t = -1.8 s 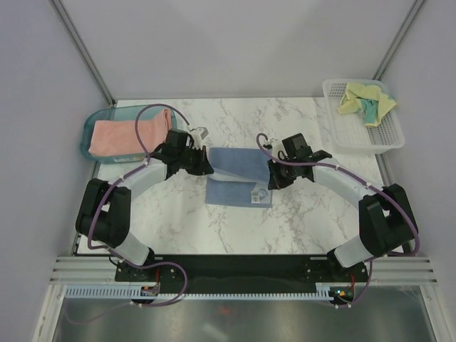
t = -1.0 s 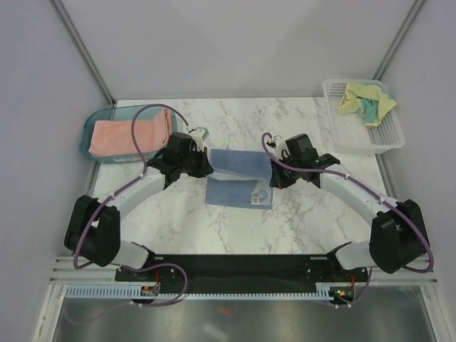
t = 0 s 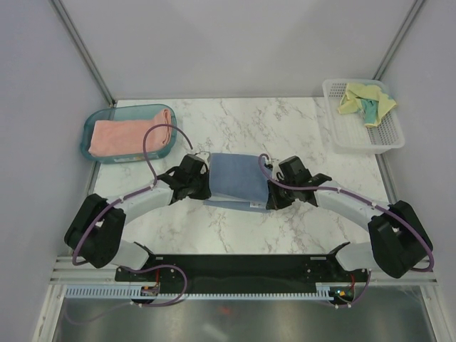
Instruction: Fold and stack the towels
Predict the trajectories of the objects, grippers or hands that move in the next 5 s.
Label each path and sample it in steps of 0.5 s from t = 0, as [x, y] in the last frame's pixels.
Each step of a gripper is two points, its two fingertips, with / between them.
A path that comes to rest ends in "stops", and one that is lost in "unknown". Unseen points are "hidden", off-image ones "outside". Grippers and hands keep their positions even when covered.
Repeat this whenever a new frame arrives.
robot's left gripper: [209, 194]/[209, 194] [209, 182]/[209, 182] [201, 194]/[208, 194] [194, 168]/[211, 168] [207, 155]/[215, 156] [217, 154]/[221, 154] [211, 149]/[217, 150] [212, 146]/[221, 147] [214, 148]/[221, 150] stops
robot's right gripper: [268, 207]/[268, 207] [268, 199]/[268, 199] [266, 214]/[268, 213] [265, 198]/[277, 196] [274, 167]/[281, 167] [268, 165]/[270, 165] [267, 165]/[271, 165] [264, 156]/[274, 155] [268, 159]/[275, 158] stops

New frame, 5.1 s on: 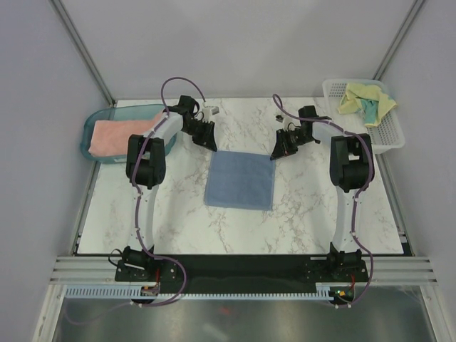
robot's left gripper: [215, 150]/[217, 150] [216, 146]/[216, 146] [215, 142]/[215, 142] [212, 141]/[212, 141] [209, 150]/[209, 150] [207, 162]/[207, 162] [207, 171]/[207, 171] [207, 185]/[207, 185] [200, 186]/[206, 189] [210, 173]/[218, 175] [207, 179]/[215, 178]
robot's right gripper: [271, 159]/[273, 159] [271, 154]/[271, 154] [272, 150]/[272, 150] [271, 151]/[271, 151] [273, 152]/[273, 152] [271, 168]/[271, 168] [268, 177]/[268, 177] [269, 193]/[269, 193] [269, 198]/[275, 196] [262, 183]/[266, 182] [263, 187]/[268, 188]

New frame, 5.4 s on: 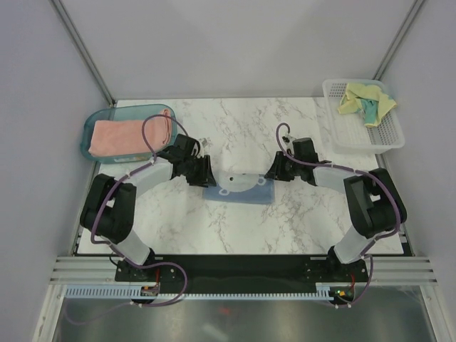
blue towel with white bear: [239, 187] [239, 187] [239, 187] [239, 187] [240, 187] [241, 187] [242, 187] [243, 187] [239, 183] [220, 161] [189, 139]
robot's left gripper: [208, 185]/[215, 184] [206, 182]/[215, 180] [206, 179]/[214, 177] [217, 176]/[218, 176] [217, 176]/[219, 175] [205, 168]/[216, 167] [207, 188]/[218, 186] [215, 187]/[216, 187] [215, 179]/[215, 179] [200, 153]/[200, 153] [161, 129]/[161, 129]
robot's right gripper: [265, 177]/[269, 177] [266, 167]/[275, 167] [272, 187]/[281, 189] [264, 181]/[267, 182] [256, 196]/[257, 196] [262, 193]/[263, 193] [262, 192]/[264, 192] [263, 188]/[265, 189] [267, 171]/[270, 170] [267, 163]/[281, 161] [269, 162]/[284, 161]

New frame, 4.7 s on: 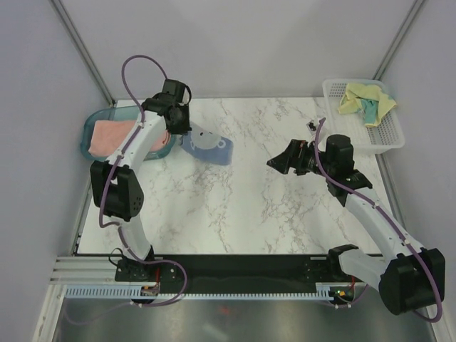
blue towel with white bear: [207, 144] [173, 134] [152, 130] [141, 133] [135, 136] [133, 137] [135, 137] stops
robot's left gripper: [186, 133]/[186, 133] [143, 127]/[143, 127] [123, 128]/[123, 128] [116, 133]/[116, 133] [106, 141]/[112, 139] [114, 136]/[129, 130] [136, 137]/[149, 130] [148, 137]/[161, 130] [151, 142]/[164, 136] [151, 135]/[165, 129] [197, 136]/[216, 134]
robot's right gripper: [268, 162]/[283, 162] [270, 162]/[285, 161] [269, 163]/[284, 162] [269, 163]/[285, 163] [269, 163]/[284, 163] [269, 164]/[284, 164] [270, 163]/[285, 162] [270, 163]/[285, 162] [270, 163]/[285, 162] [272, 156]/[289, 157] [302, 109]/[323, 118]

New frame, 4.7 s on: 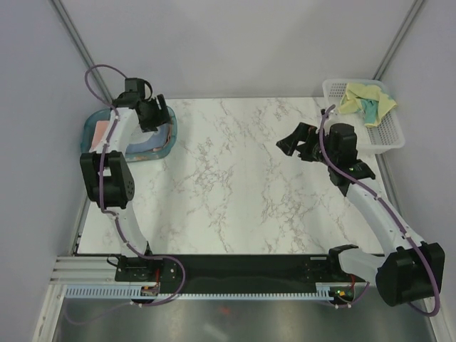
yellow and teal towel: [367, 103] [367, 103] [367, 103] [364, 101] [360, 98] [374, 14] [266, 136] [249, 170] [246, 183] stops
robot's left gripper: [159, 129]/[174, 123] [208, 149]/[228, 151] [206, 157]/[224, 162] [204, 156]/[223, 161] [204, 152]/[223, 157] [218, 137]/[236, 143] [190, 150]/[207, 148] [181, 157]/[199, 156] [190, 167]/[208, 167] [212, 176]/[226, 174] [241, 170]/[252, 167]
robot's right gripper: [278, 143]/[296, 147] [332, 98]/[353, 110] [348, 101]/[363, 113] [349, 105]/[356, 111] [357, 92]/[357, 92] outside [269, 123]/[269, 123] [250, 161]/[250, 161] [265, 178]/[275, 180] [256, 187]/[265, 186] [267, 195]/[278, 194]

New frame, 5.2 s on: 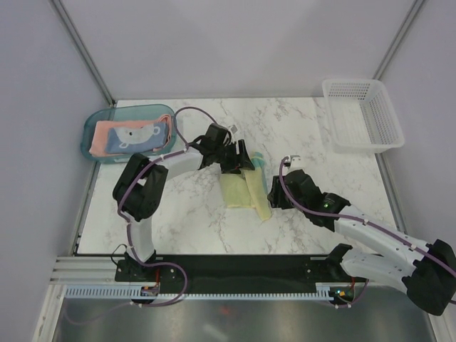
yellow and teal towel: [246, 183] [246, 183] [246, 183] [246, 183] [246, 180] [246, 176] [242, 174] [241, 176] [241, 180] [242, 174] [246, 184]
robot's left gripper: [241, 172]/[254, 168] [248, 167]/[255, 165] [255, 165]/[255, 165] [256, 164]/[256, 164] [254, 162]/[254, 162] [240, 121]/[240, 121] [222, 132]/[222, 132] [214, 129]/[214, 129] [208, 131]/[208, 131] [208, 126]/[208, 126] [210, 139]/[210, 139]
robot's right gripper: [268, 197]/[279, 196] [271, 201]/[282, 199] [265, 210]/[275, 208] [257, 220]/[266, 217] [263, 213]/[263, 213] [268, 154]/[268, 154] [270, 156]/[270, 156] [267, 149]/[267, 149] [277, 144]/[277, 144] [276, 145]/[276, 145] [277, 156]/[277, 156]

